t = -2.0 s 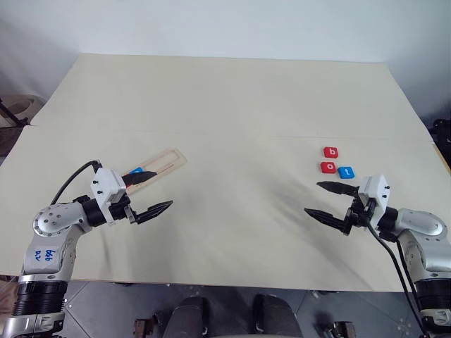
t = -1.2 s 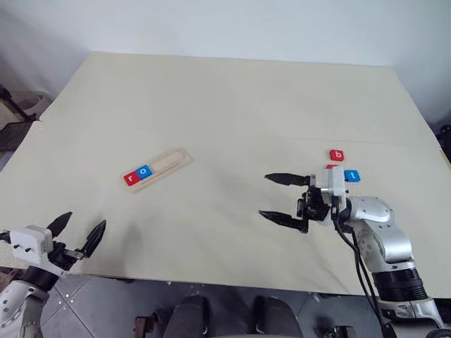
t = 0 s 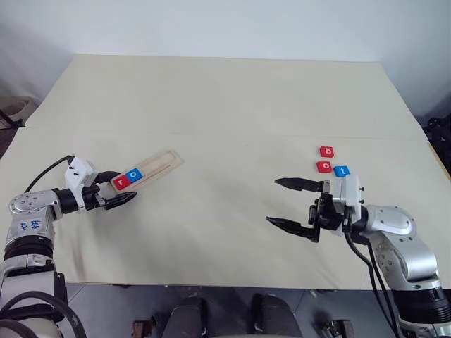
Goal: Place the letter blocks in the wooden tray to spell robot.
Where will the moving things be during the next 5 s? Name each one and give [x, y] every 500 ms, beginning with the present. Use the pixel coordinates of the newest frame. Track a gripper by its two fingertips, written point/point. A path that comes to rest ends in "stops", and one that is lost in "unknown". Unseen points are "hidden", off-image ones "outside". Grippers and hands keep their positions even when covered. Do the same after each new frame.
wooden tray: [147, 173] [148, 170] [221, 183] [247, 198] [264, 205] [263, 204] [262, 204] [259, 203] [261, 204] [257, 202] [256, 202]
red letter r block: [122, 182] [125, 181] [192, 188] [219, 197] [236, 200] [235, 198] [235, 197] [231, 197] [233, 197] [230, 197] [228, 197]
blue letter o block: [134, 175] [137, 173] [208, 184] [234, 196] [251, 201] [250, 200] [249, 199] [246, 199] [247, 199] [245, 199] [242, 199]
left gripper: [121, 173]/[137, 192] [121, 173]/[137, 190] [195, 177]/[201, 203] [223, 186]/[225, 212] [234, 189]/[236, 215] [204, 181]/[210, 208] [182, 181]/[190, 210] [187, 177]/[197, 209] [192, 180]/[204, 212] stops
right gripper: [266, 218]/[274, 181] [266, 215]/[275, 177] [292, 222]/[304, 188] [317, 240]/[334, 208] [334, 248]/[355, 219] [343, 236]/[370, 214] [354, 226]/[389, 211] [341, 182]/[373, 169] [330, 166]/[359, 160] [319, 158]/[347, 153] [311, 150]/[335, 146]

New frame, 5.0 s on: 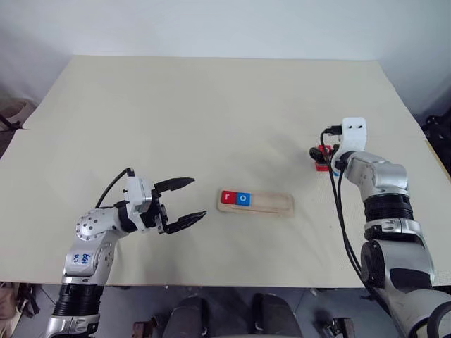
red letter b block: [325, 151] [322, 149] [330, 169] [319, 204] [320, 206] [321, 206] [320, 207] [290, 191] [266, 197] [261, 200] [260, 201]
left gripper: [195, 180]/[207, 211] [195, 179]/[208, 211] [203, 181]/[210, 215] [206, 182]/[209, 217] [206, 186]/[209, 223] [206, 189]/[211, 227] [205, 189]/[210, 227] [206, 185]/[210, 224] [205, 186]/[212, 223] stops
right gripper: [311, 150]/[335, 146] [315, 147]/[331, 146] [323, 170]/[339, 168] [309, 204]/[330, 204] [326, 204]/[352, 187] [321, 213]/[326, 184] [318, 214]/[320, 197] [288, 199]/[289, 184] [264, 204]/[264, 189] [258, 211]/[258, 187] [269, 205]/[269, 192]

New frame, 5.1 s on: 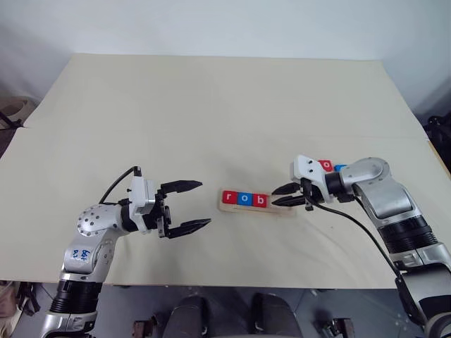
red letter o block: [325, 165] [325, 166] [326, 166] [327, 167] [325, 166] [324, 166] [325, 166] [325, 166] [323, 166] [322, 175] [322, 196]
left gripper: [202, 184]/[211, 220] [202, 183]/[211, 219] [202, 182]/[211, 218] [203, 180]/[211, 214] stops
right gripper: [271, 203]/[271, 194] [268, 200]/[268, 197] [265, 200]/[265, 198] [304, 208]/[317, 202] [342, 223]/[373, 210] [338, 208]/[370, 196] [327, 188]/[357, 179] [316, 169]/[344, 162] [313, 163]/[336, 158] [312, 169]/[331, 165] [310, 191]/[331, 188]

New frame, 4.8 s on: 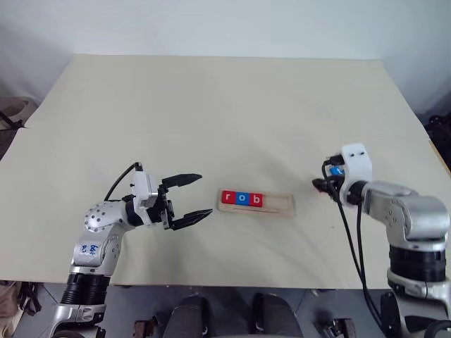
red letter o block: [322, 187] [321, 209] [318, 211] [320, 211] [316, 216] [288, 199] [276, 199] [271, 201] stops
left gripper: [202, 176]/[213, 210] [204, 180]/[213, 213] [204, 184]/[211, 220] [199, 189]/[204, 227] [202, 190]/[205, 229] [209, 182]/[215, 217] [209, 182]/[217, 217] [209, 182]/[217, 217] [209, 181]/[218, 216] [209, 176]/[219, 207] [212, 171]/[221, 202]
right gripper: [313, 182]/[331, 177] [306, 205]/[331, 205] [320, 201]/[342, 182] [318, 233]/[319, 202] [314, 225]/[315, 209] [285, 207]/[287, 192] [274, 206]/[275, 192] [269, 211]/[269, 190] [293, 209]/[299, 182] [336, 216]/[361, 200] [341, 204]/[373, 194]

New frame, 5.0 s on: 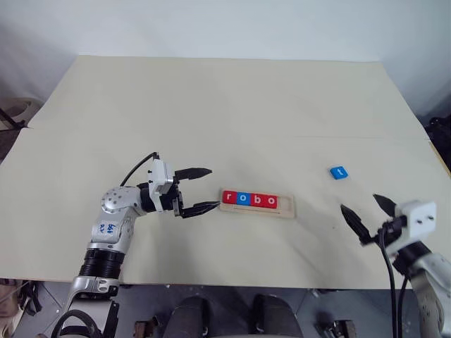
blue letter t block: [339, 173] [342, 173] [345, 176] [342, 197] [338, 210] [336, 210] [338, 208] [314, 207] [291, 205] stops
left gripper: [212, 171]/[221, 202] [214, 170]/[223, 204] [213, 170]/[222, 204] [217, 174]/[225, 207] [217, 176]/[224, 209] [214, 176]/[221, 210] stops
right gripper: [341, 204]/[373, 194] [324, 174]/[354, 172] [334, 176]/[355, 173] [333, 195]/[352, 194] [330, 200]/[355, 193] [327, 208]/[344, 189] [333, 215]/[337, 200] [310, 213]/[313, 198] [288, 212]/[289, 197] [284, 209]/[285, 194] [285, 212]/[286, 183]

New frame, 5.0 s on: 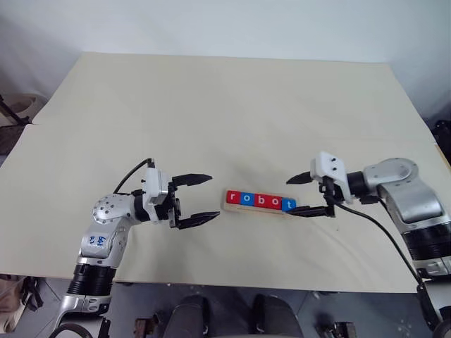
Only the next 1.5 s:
left gripper: [213, 177]/[220, 213] [210, 179]/[217, 213] [210, 179]/[217, 213] [201, 180]/[207, 215]
right gripper: [285, 212]/[286, 183] [294, 223]/[294, 212] [288, 211]/[288, 208] [305, 213]/[307, 200]

